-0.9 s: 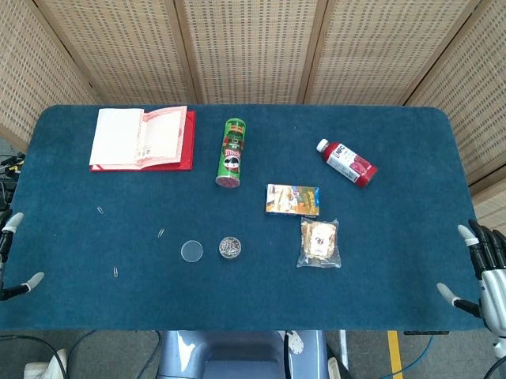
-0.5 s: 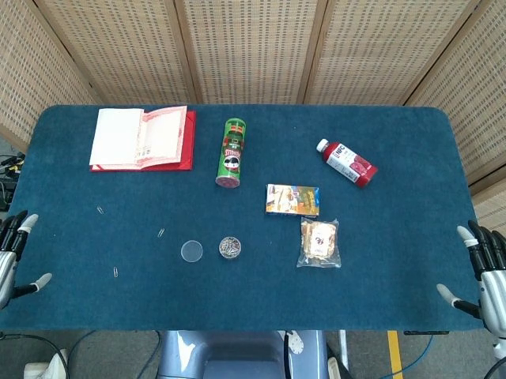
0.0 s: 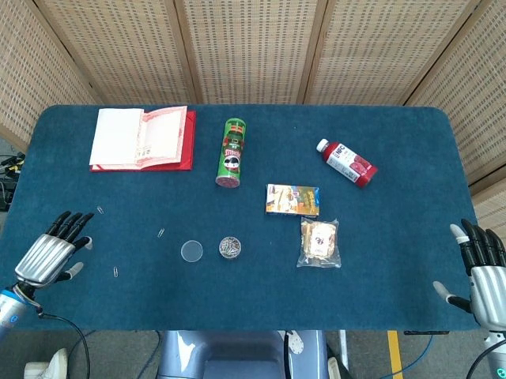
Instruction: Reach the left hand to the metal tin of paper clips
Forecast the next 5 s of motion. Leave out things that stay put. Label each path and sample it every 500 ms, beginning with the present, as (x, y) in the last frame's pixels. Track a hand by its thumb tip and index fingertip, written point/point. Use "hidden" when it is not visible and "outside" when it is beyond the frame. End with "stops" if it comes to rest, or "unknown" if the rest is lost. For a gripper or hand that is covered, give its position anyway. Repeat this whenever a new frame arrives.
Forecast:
metal paper clip: (115, 272) (115, 272) (115, 272) (115, 272) (115, 272) (116, 272) (116, 272) (117, 272) (125, 261) (157, 241) (207, 234)
left robot hand: (81, 265)/(90, 247) (103, 274)/(112, 260) (110, 278)/(120, 267) (110, 278)/(120, 268) (112, 277)/(120, 268) (114, 275)/(120, 268) (115, 275)/(120, 268) (116, 274)/(119, 269) (125, 263)/(125, 260) (158, 243)/(158, 240) (207, 235)/(207, 232)
right robot hand: (435, 283)/(452, 226) (436, 281)/(453, 224) (436, 281)/(454, 224) (437, 281)/(456, 224) (438, 281)/(457, 224) (438, 280)/(457, 223) (438, 280)/(457, 223) (439, 281)/(458, 223) (438, 282)/(457, 224) (439, 280)/(459, 223) (442, 276)/(464, 219)

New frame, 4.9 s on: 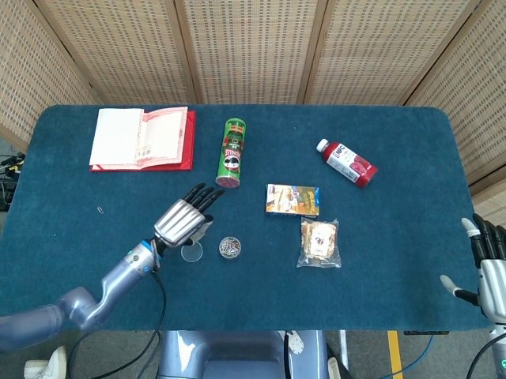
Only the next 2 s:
metal paper clip: (203, 232) (220, 241) (225, 247) (229, 248) (229, 248)
left robot hand: (204, 233)/(204, 230) (219, 242)/(221, 239) (224, 248)/(226, 245) (223, 253)/(239, 232) (191, 231)/(208, 187)

